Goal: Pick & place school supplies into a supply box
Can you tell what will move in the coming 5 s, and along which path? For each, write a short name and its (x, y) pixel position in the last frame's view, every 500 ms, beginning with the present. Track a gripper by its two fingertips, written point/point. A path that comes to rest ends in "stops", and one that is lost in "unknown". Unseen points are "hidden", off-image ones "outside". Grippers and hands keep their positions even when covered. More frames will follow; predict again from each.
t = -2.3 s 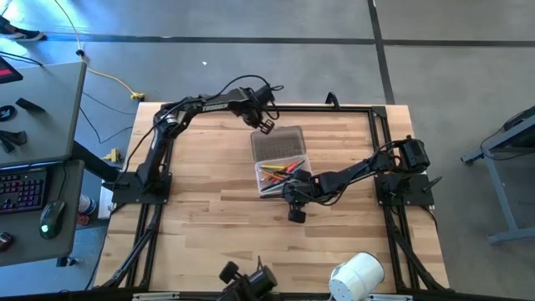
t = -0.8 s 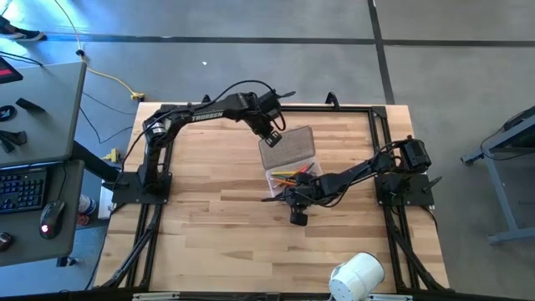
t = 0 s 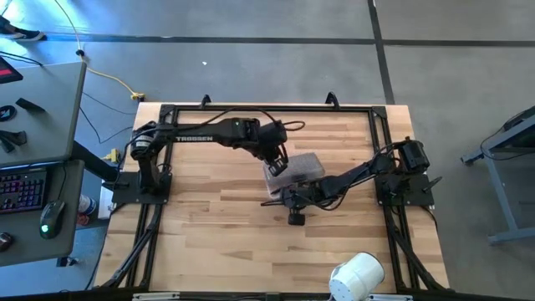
clear plastic supply box with grey lid: (295, 176) (287, 201) (287, 217) (286, 222) (284, 229) (283, 232) (283, 230) (279, 224) (276, 217) (273, 211) (273, 210)
robot's left gripper: (278, 157)/(278, 158) (278, 157)/(278, 157) (279, 161)/(280, 161) (283, 166)/(283, 166) (282, 164)/(283, 165) (267, 172)/(268, 173) (269, 217)/(269, 217) (264, 212)/(264, 212) (247, 189)/(247, 189) (238, 168)/(238, 169) (234, 170)/(234, 170)
robot's right gripper: (285, 200)/(285, 200) (281, 235)/(281, 235) (284, 251)/(284, 251) (290, 258)/(290, 258) (297, 265)/(297, 265) (301, 268)/(301, 268) (306, 265)/(306, 265) (296, 247)/(296, 247) (287, 224)/(287, 224) (280, 218)/(280, 218) (278, 209)/(278, 209)

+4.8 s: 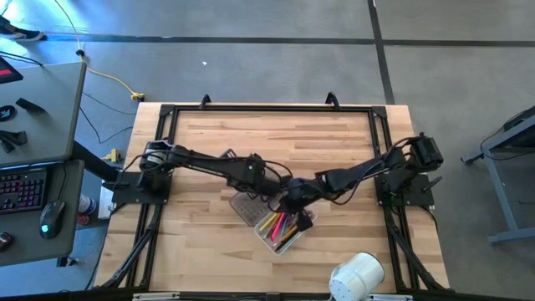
clear plastic supply box with grey lid: (273, 211) (273, 210) (273, 209) (272, 208) (273, 201) (262, 183) (253, 174) (252, 173) (252, 173) (258, 174) (262, 174)
robot's left gripper: (240, 169)/(241, 169) (227, 167)/(228, 167) (229, 175)/(230, 175) (240, 178)/(241, 178) (251, 177)/(252, 178) (268, 173)/(268, 173) (219, 166)/(220, 166) (204, 170)/(205, 170) (210, 159)/(211, 159) (234, 159)/(234, 159) (250, 154)/(250, 154)
robot's right gripper: (277, 213)/(277, 213) (294, 229)/(294, 229) (302, 249)/(302, 249) (300, 242)/(300, 242) (295, 229)/(295, 229) (288, 213)/(288, 213) (285, 207)/(285, 207) (287, 212)/(287, 212) (288, 203)/(288, 203) (289, 195)/(289, 195) (290, 195)/(290, 195)

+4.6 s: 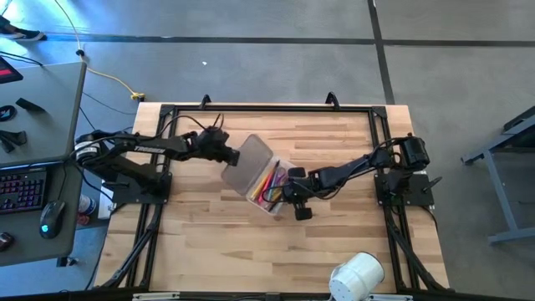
clear plastic supply box with grey lid: (260, 174) (262, 174) (265, 175) (267, 176) (268, 175) (269, 175) (269, 177) (267, 186) (265, 195) (263, 201) (263, 201)
robot's left gripper: (239, 157)/(239, 157) (252, 154)/(253, 154) (263, 165)/(263, 165) (259, 177)/(259, 177) (260, 191)/(261, 192) (261, 191)/(261, 191) (262, 195)/(262, 195) (253, 190)/(253, 190) (247, 176)/(248, 176) (238, 156)/(239, 156) (206, 156)/(206, 156)
robot's right gripper: (289, 195)/(289, 195) (290, 194)/(290, 194) (284, 187)/(284, 187) (287, 193)/(287, 193) (278, 165)/(278, 165) (276, 156)/(276, 156) (284, 160)/(284, 160) (293, 180)/(293, 180) (289, 197)/(289, 197) (291, 190)/(291, 190) (337, 181)/(337, 181)

